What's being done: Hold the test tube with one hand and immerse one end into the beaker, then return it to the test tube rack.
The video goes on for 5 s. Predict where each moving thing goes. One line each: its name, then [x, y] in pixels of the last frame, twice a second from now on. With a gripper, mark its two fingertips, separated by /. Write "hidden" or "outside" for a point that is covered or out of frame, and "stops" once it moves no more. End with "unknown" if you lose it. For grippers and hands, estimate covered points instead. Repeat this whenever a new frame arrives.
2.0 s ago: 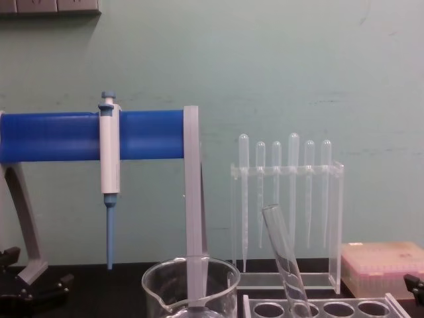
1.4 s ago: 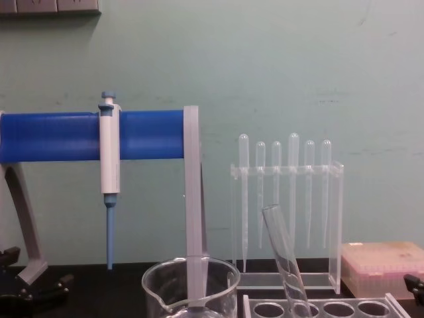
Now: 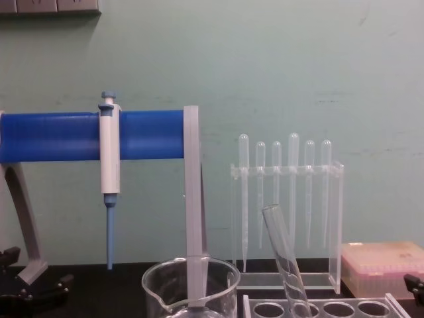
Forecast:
glass test tube: [296, 292] [296, 292] [296, 292] [296, 292] [296, 292] [297, 283] [299, 248] [305, 209] stops
robot's right gripper: [411, 282]/outside [420, 278]/outside [334, 300]/[374, 258] [265, 282]/[301, 247] [257, 267]/[283, 241] [271, 253]/[281, 243] [279, 193]/[289, 187] [287, 163]/[297, 158] stops

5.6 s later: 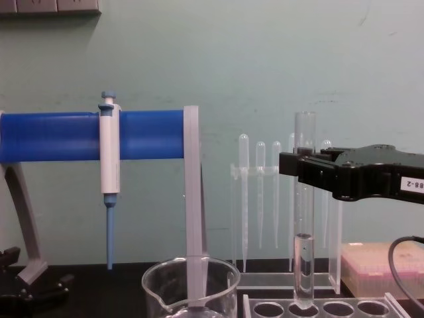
glass test tube: [305, 210] [305, 210] [305, 210] [305, 209] [305, 205] [305, 202] [252, 150] [200, 191] [192, 252] [194, 266] [195, 265]
robot's right gripper: [286, 165]/[296, 160] [286, 165]/[296, 160] [286, 165]/[296, 160] [286, 165]/[296, 160] [286, 165]/[296, 160] [286, 164]/[297, 159] [236, 97]/[248, 93] [171, 145]/[183, 139] [172, 220]/[184, 212] [176, 226]/[188, 218] [176, 226]/[188, 218]

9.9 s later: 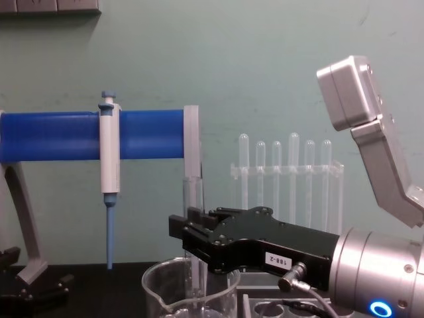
glass test tube: [195, 265] [195, 265] [195, 265] [195, 265] [195, 265] [195, 265] [195, 265] [195, 265] [195, 265] [203, 228] [216, 166]
robot's right gripper: [176, 225]/[188, 218] [176, 225]/[188, 218] [176, 225]/[188, 218] [176, 225]/[188, 218] [176, 225]/[188, 218] [176, 225]/[188, 218] [176, 225]/[188, 218] [176, 225]/[188, 218] [176, 225]/[188, 218] [176, 225]/[188, 218] [175, 166]/[187, 160]

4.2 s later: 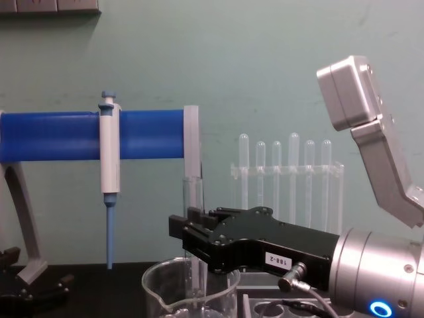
glass test tube: [195, 265] [208, 203] [221, 141] [246, 142] [277, 184] [309, 227] [307, 259] [299, 286] [294, 292] stops
robot's right gripper: [176, 225]/[188, 218] [174, 217]/[186, 210] [187, 107]/[200, 103] [274, 86]/[286, 82] [304, 184]/[315, 178] [299, 188]/[311, 183] [288, 218]/[299, 212] [276, 249]/[287, 241] [282, 272]/[312, 247] [418, 292]/outside outside

